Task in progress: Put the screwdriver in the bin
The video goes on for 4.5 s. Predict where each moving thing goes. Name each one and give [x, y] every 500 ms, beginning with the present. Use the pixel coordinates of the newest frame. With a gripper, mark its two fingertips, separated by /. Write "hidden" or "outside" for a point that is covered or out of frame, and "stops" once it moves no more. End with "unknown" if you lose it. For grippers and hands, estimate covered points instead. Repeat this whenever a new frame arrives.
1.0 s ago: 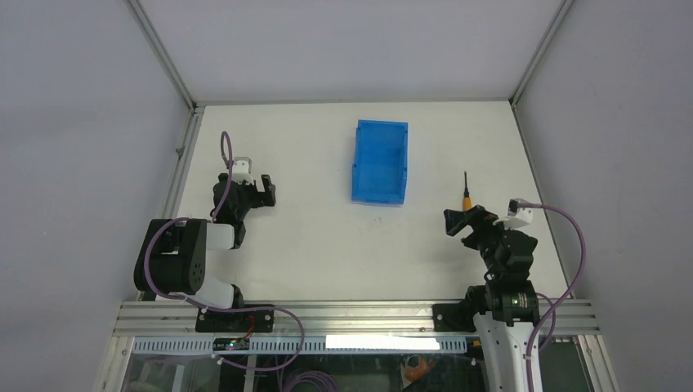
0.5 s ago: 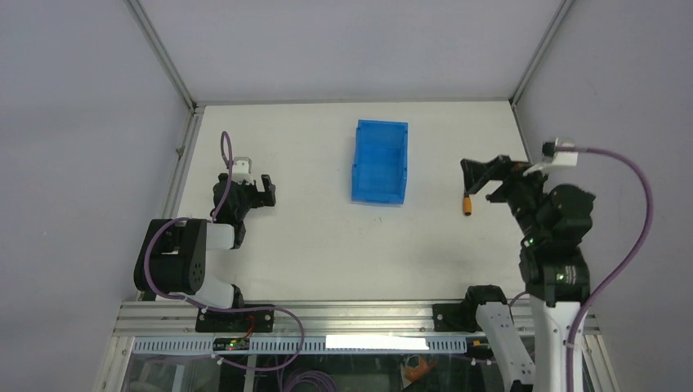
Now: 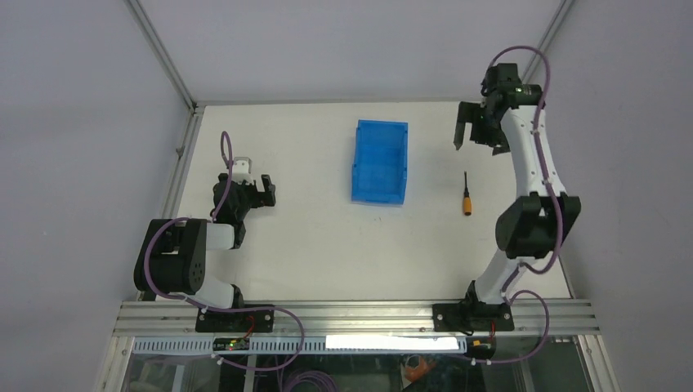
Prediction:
screwdriver with orange handle: [467, 194] [467, 194] [469, 181] [459, 139] [382, 143] [380, 163] [372, 170] [366, 171] stops
robot's right gripper: [460, 147]/[494, 152] [454, 204]/[480, 206] [470, 193]/[472, 193] [464, 150]/[468, 151] [372, 151]/[376, 151] [375, 177]/[379, 177] [373, 174]/[382, 173] [396, 158]/[430, 152] [430, 206]/[462, 206] [438, 192]/[470, 197]

